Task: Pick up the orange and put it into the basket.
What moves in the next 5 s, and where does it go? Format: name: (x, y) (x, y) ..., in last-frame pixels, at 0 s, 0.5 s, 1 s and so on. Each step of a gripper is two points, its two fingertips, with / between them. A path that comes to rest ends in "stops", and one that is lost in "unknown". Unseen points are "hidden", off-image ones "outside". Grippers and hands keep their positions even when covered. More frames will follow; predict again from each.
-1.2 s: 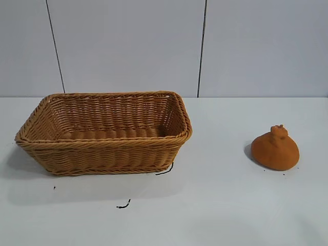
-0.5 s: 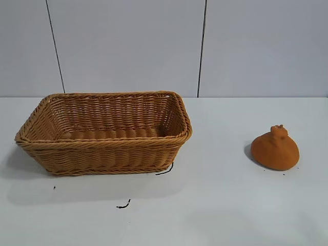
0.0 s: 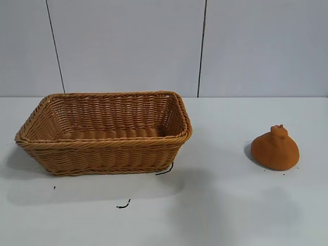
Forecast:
orange plush fruit: (275, 149) (275, 149) (275, 149) (277, 150) (277, 141) (283, 62) (260, 43) (176, 83) (128, 119) (126, 135) (127, 135)
black robot gripper: outside (310, 64)/(327, 63) (265, 120)/(311, 118) (256, 154)/(302, 152) (275, 148)/(289, 139) (280, 70)/(295, 60) (256, 50)/(273, 40) (173, 90)/(188, 80) (120, 119)/(144, 110) (118, 103)/(161, 95) (176, 59)/(219, 53)

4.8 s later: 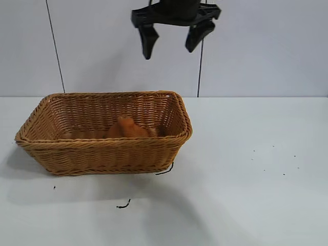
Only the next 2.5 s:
black robot gripper: (147, 59)/(190, 52) (236, 57)/(280, 54) outside outside outside outside

